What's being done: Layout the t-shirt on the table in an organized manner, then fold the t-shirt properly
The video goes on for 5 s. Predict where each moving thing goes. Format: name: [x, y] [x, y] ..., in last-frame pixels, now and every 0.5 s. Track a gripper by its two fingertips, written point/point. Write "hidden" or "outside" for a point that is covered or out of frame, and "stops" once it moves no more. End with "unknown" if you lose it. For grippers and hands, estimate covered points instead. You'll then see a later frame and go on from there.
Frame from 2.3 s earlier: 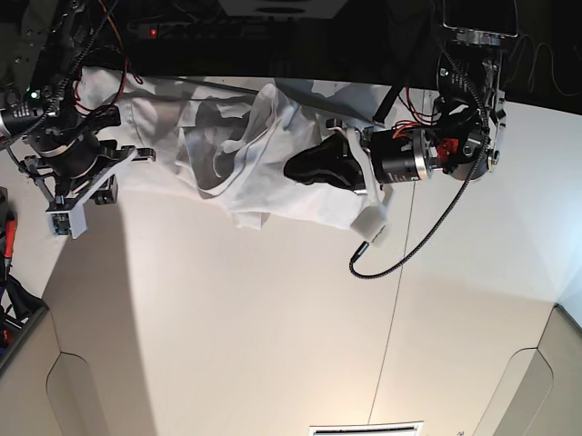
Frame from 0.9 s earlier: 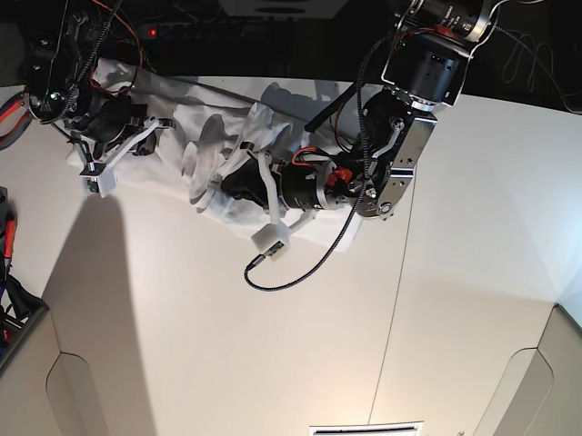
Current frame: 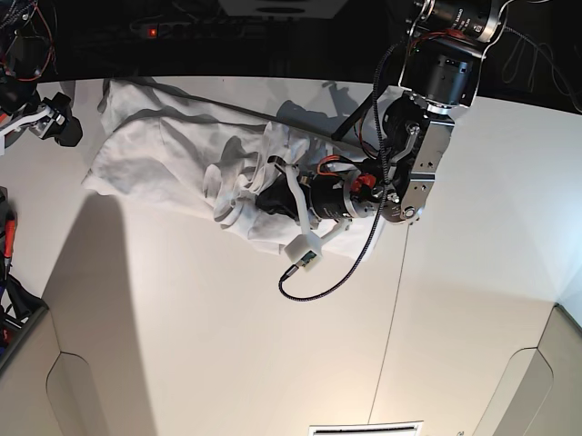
white t-shirt: [232, 172] [232, 172] [232, 172] [229, 172] [221, 176] [216, 185] [242, 199] [279, 205] [293, 208] [301, 215] [306, 221]
robot's left gripper: [270, 200]/[270, 200] [270, 200]/[270, 200] [270, 200]/[270, 200] [270, 226]/[270, 226] [365, 233]/[365, 233] [346, 194]/[346, 194] [346, 194]/[346, 194] [340, 191]/[340, 191] [327, 192]/[326, 192] [358, 199]/[358, 199] [378, 177]/[378, 177]
robot's right gripper: [67, 143]/[47, 130] [88, 161]/[73, 149] [127, 163]/[110, 152] [115, 151]/[114, 150] [84, 176]/[82, 175] [93, 200]/[92, 199] [145, 239]/[143, 239] [281, 238]/[279, 238] [326, 232]/[322, 233] [296, 252]/[292, 253] [331, 254]/[328, 255]

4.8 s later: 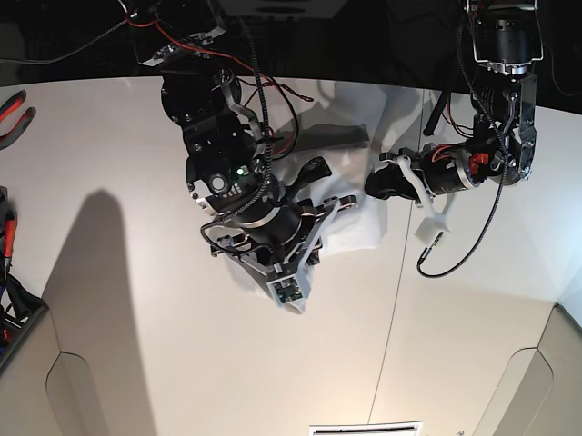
white t-shirt: [305, 221] [309, 221] [314, 222] [318, 223] [325, 220] [329, 219] [331, 220] [327, 222] [326, 223] stops
robot's left gripper: [376, 184]/[375, 184] [371, 176]/[371, 176] [372, 176]/[371, 176] [371, 177]/[371, 177] [371, 178]/[371, 177] [371, 178]/[371, 178] [375, 190]/[375, 190] [394, 226]/[394, 226] [378, 205]/[378, 205] [327, 193]/[327, 193] [329, 184]/[328, 184]
robot's right gripper: [308, 265]/[304, 266] [350, 236]/[347, 238] [403, 210]/[381, 225] [454, 238]/[430, 258] [249, 345]/[249, 345] [311, 255]/[311, 255] [308, 255]/[308, 255] stops

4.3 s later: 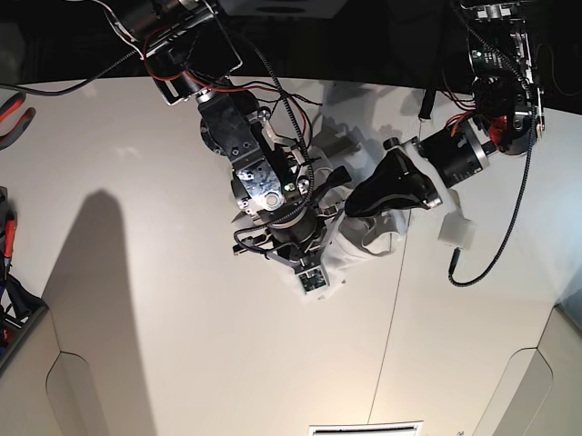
white t-shirt: [326, 223] [325, 224] [324, 226] [321, 228] [310, 226] [305, 225] [303, 223] [302, 225] [319, 249] [317, 254] [314, 253]
robot's left gripper: [355, 203]/[355, 203] [317, 187]/[316, 187] [374, 192]/[374, 192] [405, 209]/[405, 209] [387, 228]/[386, 228] [345, 180]/[345, 180] [329, 176]/[329, 176] [293, 153]/[292, 152] [339, 227]/[339, 227] [367, 260]/[367, 260] [417, 273]/[417, 273]
robot's right gripper: [307, 258]/[307, 258] [306, 259]/[306, 259] [296, 258]/[296, 258] [277, 244]/[277, 244] [274, 250]/[273, 250] [269, 272]/[269, 272] [249, 350]/[249, 351] [249, 316]/[249, 316] [253, 253]/[253, 253] [201, 244]/[201, 244] [293, 312]/[293, 312]

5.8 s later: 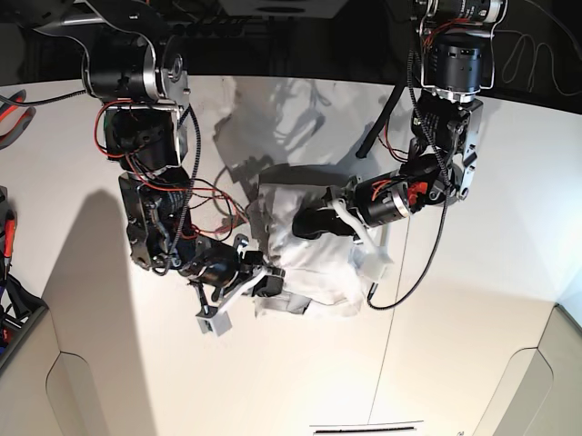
white t-shirt: [314, 250] [311, 250] [310, 250] [309, 252] [276, 254] [132, 231] [70, 204] stops
robot's left gripper: [308, 222]/[308, 222] [301, 209]/[301, 209] [323, 261]/[322, 261] [419, 271]/[419, 271] [417, 255]/[416, 255] [418, 258]/[418, 258] [418, 261]/[418, 261] [482, 308]/[482, 308] outside outside [398, 8]/[397, 8]
robot's right gripper: [271, 295]/[271, 295] [235, 300]/[235, 300] [290, 359]/[289, 359] [324, 261]/[324, 261] [270, 248]/[270, 248] [123, 211]/[123, 211] [72, 203]/[72, 203] [43, 284]/[43, 284] [68, 87]/[68, 87] outside [183, 33]/[183, 33]

